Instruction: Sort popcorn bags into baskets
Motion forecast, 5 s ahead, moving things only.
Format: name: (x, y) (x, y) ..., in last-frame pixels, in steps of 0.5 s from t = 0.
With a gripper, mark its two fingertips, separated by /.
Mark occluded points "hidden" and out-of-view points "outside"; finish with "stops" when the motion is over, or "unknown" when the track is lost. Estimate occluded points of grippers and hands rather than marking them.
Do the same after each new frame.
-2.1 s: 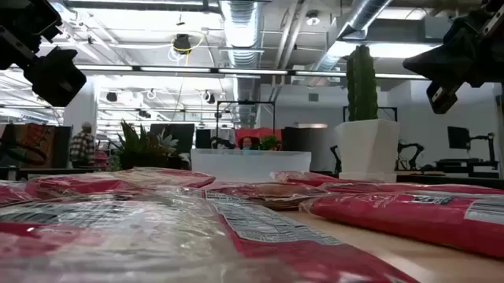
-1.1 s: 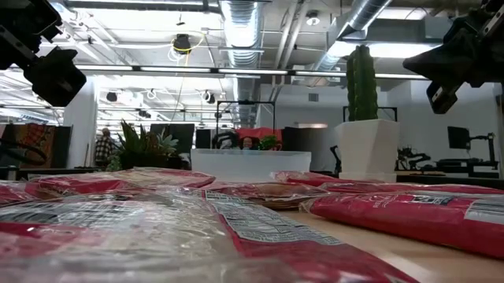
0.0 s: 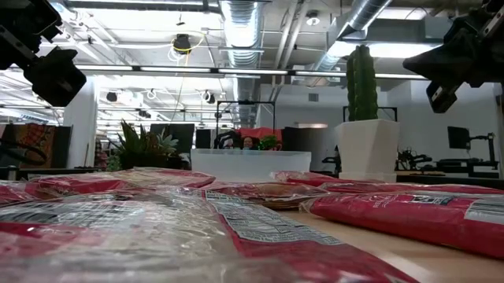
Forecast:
red popcorn bag: (413, 192) (413, 192) (413, 192) (413, 192) (413, 192) (413, 192) (413, 192) (413, 192) (412, 189) (396, 176) (320, 140)
robot's left gripper: (73, 50)/(29, 5) (119, 70)/(116, 38) (119, 78)/(119, 49) (117, 31)/outside outside outside (107, 5)/outside (108, 16)/outside (107, 24)/outside (108, 30)/outside (108, 33)/(104, 1)
robot's right gripper: (406, 66)/(404, 70) (404, 49)/(401, 51) (403, 26)/(401, 31) outside outside (387, 35)/(388, 55) (423, 108)/(425, 115) (409, 159)/(400, 165) (413, 205)/(401, 204) (411, 186)/(411, 186) (300, 83)/(301, 83)

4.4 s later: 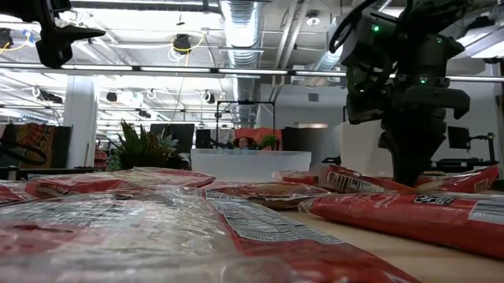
red popcorn bag: (411, 183) (335, 147) (260, 111) (282, 149) (278, 177) stops
robot's left gripper: (108, 30)/outside (108, 33)/(104, 1) (108, 33)/(104, 1) (108, 36)/(104, 4) (108, 36)/(104, 4) (107, 35)/(103, 3) (106, 43)/(103, 12) (106, 45)/(104, 14) (107, 46)/(105, 15) (106, 46)/(105, 15) (105, 50)/(104, 20)
robot's right gripper: (409, 195)/(408, 195) (328, 92)/(329, 93) (271, 114)/(271, 114) (287, 147)/(290, 147) (292, 128)/(304, 130) (335, 137)/(337, 138) (344, 176)/(343, 175) (357, 186)/(356, 185) (351, 151)/(351, 151) (334, 139)/(333, 143) (344, 199)/(343, 194)

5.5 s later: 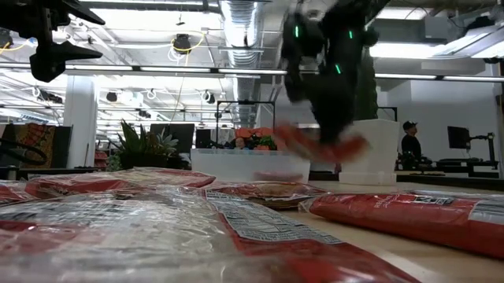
red popcorn bag: (320, 145) (237, 88) (221, 146) (224, 175) stops
red popcorn bag: (265, 195) (265, 195) (265, 195) (265, 195) (265, 195) (266, 191) (269, 185) (271, 179) (264, 130) (245, 117) (227, 150)
robot's right gripper: (320, 153)/(320, 153) (233, 94)/(234, 95) (225, 148)/(229, 150) (231, 143)/(247, 149) (290, 88)/(299, 96) (296, 138)/(328, 153) (275, 193)/(313, 206) (288, 192)/(290, 192) (277, 108)/(277, 108) (262, 116)/(262, 116) (238, 142)/(240, 143)

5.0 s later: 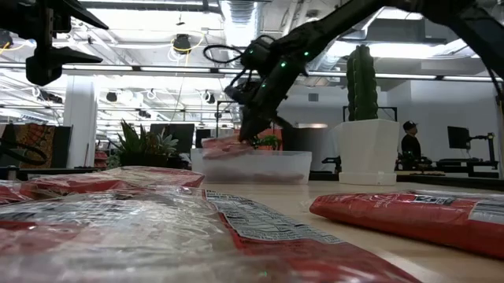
red popcorn bag: (228, 147) (224, 169) stops
red popcorn bag: (425, 219) (425, 219) (425, 219) (425, 219) (424, 216) (390, 207) (354, 197) (345, 195) (345, 194) (327, 178) (282, 131)
robot's right gripper: (238, 140)/(241, 142) (250, 111)/(264, 118) (355, 37)/(366, 57) (483, 117)/(490, 132) (498, 215)/(499, 212) (430, 194)/(430, 194) (347, 125)/(347, 125) (349, 154)/(359, 159) (353, 196)/(360, 194) (329, 146)/(329, 146) (278, 94)/(279, 94)

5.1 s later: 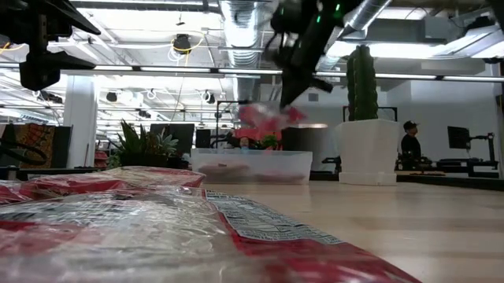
red popcorn bag: (270, 119) (274, 150) (280, 170) stops
red popcorn bag: (114, 182) (114, 182) (114, 182) (114, 182) (112, 182) (102, 182) (118, 174) (217, 102) (232, 123) (224, 155) (223, 161)
robot's left gripper: (99, 62)/(100, 31) (100, 64)/(101, 34) (83, 76)/(84, 42) (94, 108)/(106, 68) (85, 136)/(98, 92) (87, 156)/(99, 116) (100, 146)/(112, 104) (121, 42)/outside (118, 56)/(119, 13) (114, 76)/(118, 35) (66, 165)/(83, 141)
robot's right gripper: (280, 107)/(280, 107) (281, 146)/(287, 147) (276, 86)/(289, 95) (235, 88)/(259, 106) (178, 154)/(215, 175) (146, 175)/(182, 200) (170, 175)/(171, 176) (236, 85)/(236, 86) (244, 118)/(244, 119) (224, 127)/(235, 136) (235, 76)/(246, 86)

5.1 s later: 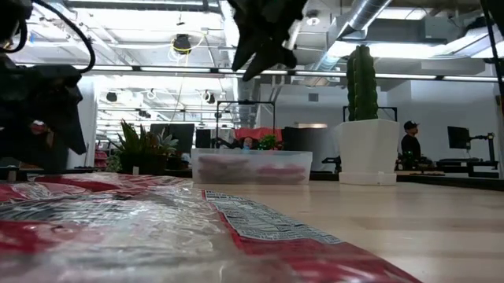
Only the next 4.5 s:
red popcorn bag: (112, 183) (125, 183) (138, 184) (151, 184) (149, 182) (160, 156) (213, 110) (260, 131) (277, 157) (279, 162)
robot's left gripper: (67, 168)/(84, 147) (65, 198)/(83, 178) (72, 203)/(88, 184) (77, 203)/(94, 184) (83, 200)/(99, 179) (102, 162)/(116, 130) (124, 94)/(129, 56) (127, 90)/(131, 53) (128, 91)/(133, 54) (63, 88)/(59, 40)
robot's right gripper: (234, 70)/(245, 81) (206, 91)/(222, 106) (190, 145)/(206, 156) (186, 172)/(200, 183) (189, 179)/(195, 184) (197, 158)/(197, 159) (236, 98)/(237, 98) (281, 123)/(281, 123) (279, 132)/(286, 134) (277, 87)/(291, 96)

